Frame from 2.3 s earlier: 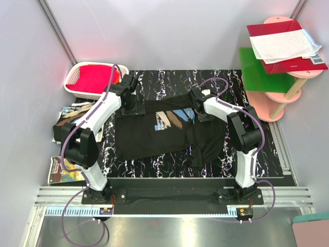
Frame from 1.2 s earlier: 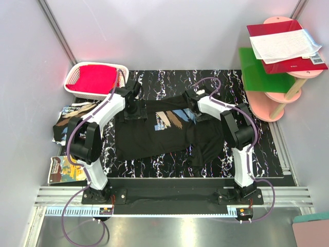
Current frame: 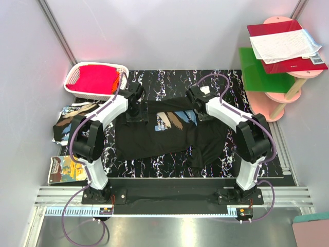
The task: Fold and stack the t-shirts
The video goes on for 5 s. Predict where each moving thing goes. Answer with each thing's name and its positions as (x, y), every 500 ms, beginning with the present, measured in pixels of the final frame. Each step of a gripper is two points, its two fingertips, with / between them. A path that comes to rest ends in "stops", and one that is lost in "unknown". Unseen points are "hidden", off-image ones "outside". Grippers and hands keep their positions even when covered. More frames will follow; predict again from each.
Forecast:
black printed t-shirt: (172, 130) (173, 131) (173, 131) (173, 131) (173, 131) (174, 130) (175, 130) (175, 129) (175, 125) (175, 122) (175, 122)
left gripper: (128, 122)/(147, 121) (129, 123)/(148, 122) (129, 123)/(148, 122) (128, 124)/(148, 123) (128, 125)/(147, 124) (127, 125)/(146, 124) (129, 112)/(146, 112) (131, 101)/(146, 101) (130, 101)/(144, 101) (129, 101)/(142, 100) (119, 111)/(139, 107)
right gripper: (200, 121)/(213, 119) (199, 131)/(213, 128) (193, 122)/(208, 119) (199, 110)/(214, 108) (204, 107)/(215, 105) (207, 106)/(217, 105) (210, 100)/(222, 100) (209, 96)/(222, 96) (204, 97)/(217, 97) (199, 98)/(211, 98) (204, 107)/(220, 108)

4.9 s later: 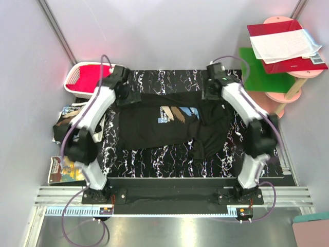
left gripper: (119, 105)/(140, 101) (117, 129)/(136, 124) (117, 141)/(135, 135) (119, 136)/(136, 131) (121, 134)/(136, 131) (124, 132)/(138, 130) (126, 128)/(138, 128) (124, 128)/(137, 128) (124, 128)/(137, 128) (124, 127)/(136, 128) (122, 127)/(133, 129)
right gripper: (203, 99)/(219, 100) (208, 132)/(224, 133) (211, 153)/(226, 156) (209, 149)/(224, 150) (206, 146)/(222, 146) (204, 145)/(219, 144) (206, 145)/(220, 142) (207, 144)/(221, 140) (204, 149)/(219, 148) (205, 150)/(220, 149) (210, 149)/(223, 146)

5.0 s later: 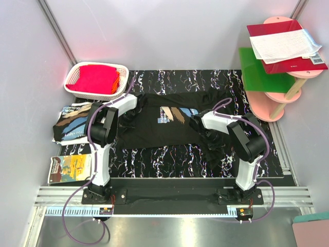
black printed t-shirt: (176, 122) (176, 122) (176, 122) (176, 122) (176, 121) (177, 119) (177, 116) (176, 114) (175, 112) stops
left gripper: (122, 127)/(133, 129) (118, 131)/(133, 130) (114, 140)/(134, 138) (116, 144)/(132, 142) (119, 141)/(127, 139) (118, 130)/(127, 128) (118, 121)/(128, 118) (120, 115)/(130, 113) (121, 115)/(132, 113) (122, 117)/(132, 115) (122, 112)/(134, 109)
right gripper: (210, 149)/(223, 146) (211, 147)/(226, 145) (206, 149)/(225, 149) (204, 153)/(222, 153) (206, 153)/(217, 153) (206, 142)/(216, 142) (203, 131)/(213, 130) (199, 125)/(209, 123) (193, 113)/(201, 111) (190, 111)/(198, 109) (190, 111)/(198, 109)

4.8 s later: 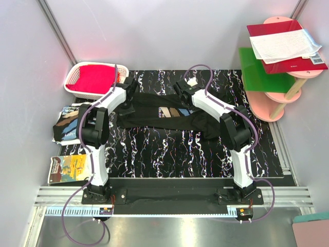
left gripper: (122, 115)/(132, 112) (121, 106)/(138, 101) (125, 111)/(144, 106) (125, 117)/(145, 114) (127, 120)/(146, 117) (127, 121)/(147, 119) (127, 121)/(146, 119) (126, 121)/(146, 119) (126, 122)/(146, 119) (125, 123)/(145, 121) (126, 115)/(145, 112)
right gripper: (190, 111)/(198, 109) (190, 111)/(197, 109) (187, 97)/(195, 95) (191, 104)/(201, 103) (188, 107)/(201, 105) (185, 114)/(197, 111) (187, 114)/(197, 111) (192, 107)/(202, 104) (199, 98)/(209, 96) (200, 99)/(209, 97) (197, 101)/(206, 99)

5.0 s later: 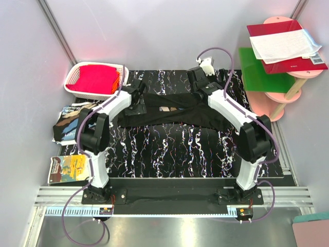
black printed t-shirt: (176, 109) (176, 109) (176, 109) (176, 109) (175, 109) (175, 109) (170, 108) (170, 115) (170, 120) (170, 121) (170, 122)
left gripper: (126, 115)/(145, 113) (123, 109)/(138, 106) (120, 105)/(130, 101) (122, 106)/(132, 104) (125, 108)/(134, 107) (127, 110)/(137, 110) (127, 120)/(136, 121) (154, 142)/(162, 144) (152, 143)/(163, 144) (138, 136)/(153, 135) (140, 144)/(151, 145)
right gripper: (197, 100)/(206, 99) (196, 105)/(205, 103) (195, 107)/(204, 105) (195, 112)/(204, 110) (195, 117)/(204, 115) (195, 122)/(204, 120) (196, 111)/(205, 109) (189, 99)/(198, 97) (190, 94)/(200, 93) (193, 91)/(207, 91) (203, 100)/(217, 100)

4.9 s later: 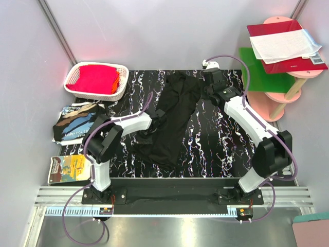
black printed t-shirt: (170, 122) (175, 126) (177, 129) stops
left gripper: (139, 143)/(150, 144) (153, 158)/(163, 161) (151, 159)/(171, 163) (141, 162)/(161, 163) (142, 161)/(162, 160) (139, 159)/(159, 159) (137, 158)/(157, 157) (135, 158)/(155, 158) (134, 159)/(154, 158) stops
right gripper: (203, 99)/(217, 100) (204, 104)/(218, 105) (199, 114)/(212, 116) (196, 137)/(208, 139) (189, 152)/(201, 153) (178, 162)/(188, 160) (168, 171)/(177, 167) (168, 171)/(177, 167) (169, 171)/(176, 168) (168, 170)/(177, 167) (174, 171)/(186, 168)

